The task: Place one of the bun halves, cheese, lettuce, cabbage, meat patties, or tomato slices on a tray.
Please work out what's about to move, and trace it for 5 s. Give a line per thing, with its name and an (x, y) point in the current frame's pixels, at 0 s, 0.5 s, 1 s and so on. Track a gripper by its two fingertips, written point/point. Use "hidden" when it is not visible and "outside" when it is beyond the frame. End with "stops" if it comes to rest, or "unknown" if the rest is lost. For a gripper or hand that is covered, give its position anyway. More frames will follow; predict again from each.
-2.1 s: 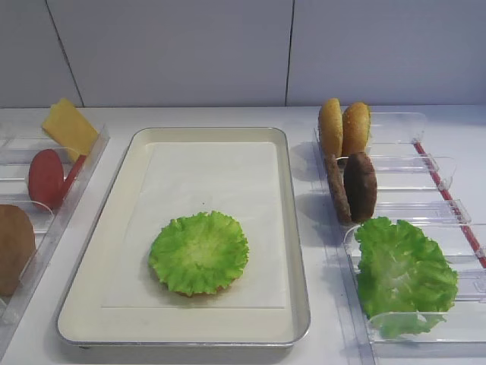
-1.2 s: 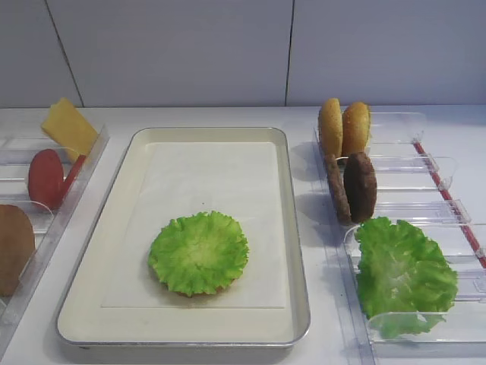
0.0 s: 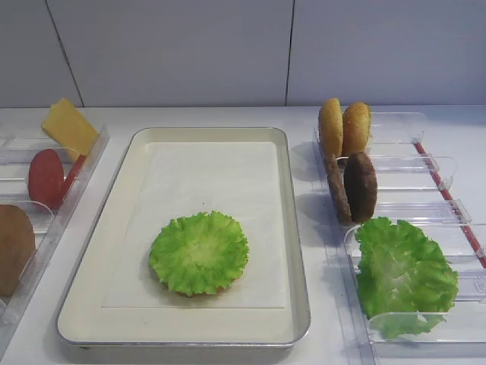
red tomato slice: (68, 182) (68, 182) (68, 182) (68, 182) (68, 182) (64, 182) (58, 172) (61, 149) (92, 168) (129, 206) (161, 190)
robot's left gripper: outside outside (2, 162)/(33, 178) (45, 162)/(72, 174) (68, 166)/(93, 178) (67, 171)/(83, 179) (69, 165)/(72, 166) (62, 126)/(65, 127) (80, 145)/(84, 146) (123, 194)/(126, 194) (152, 170)/(155, 168)

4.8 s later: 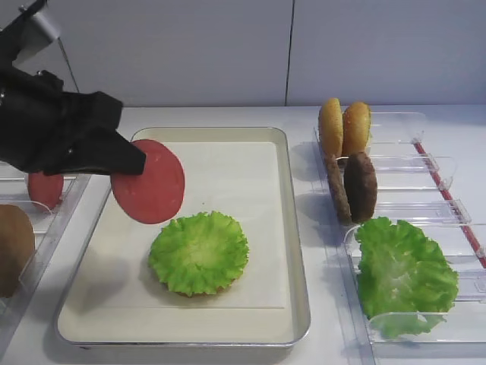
red tomato slice: (148, 181) (188, 209) (198, 227) (199, 235) (198, 239) (195, 242) (193, 245) stops
robot's left gripper: (139, 167)/(142, 166) (179, 194)/(181, 192) (188, 214)/(190, 212) (190, 223)/(192, 222) (188, 226)/(190, 224) (179, 232)/(190, 223) (173, 236)/(196, 219) (173, 218)/(197, 203) (174, 223)/(198, 208) (147, 217)/(173, 208) (67, 153)/(100, 155)

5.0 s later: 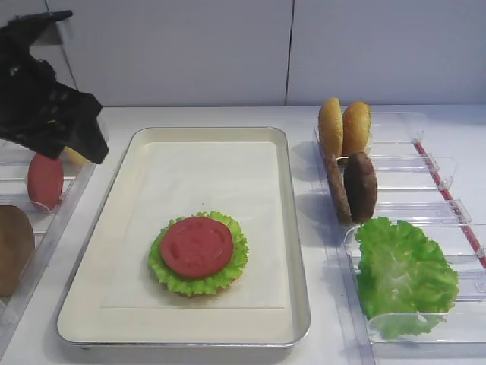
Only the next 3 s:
robot's left gripper: (77, 158)/(109, 160) (13, 103)/(51, 109) outside outside outside stops

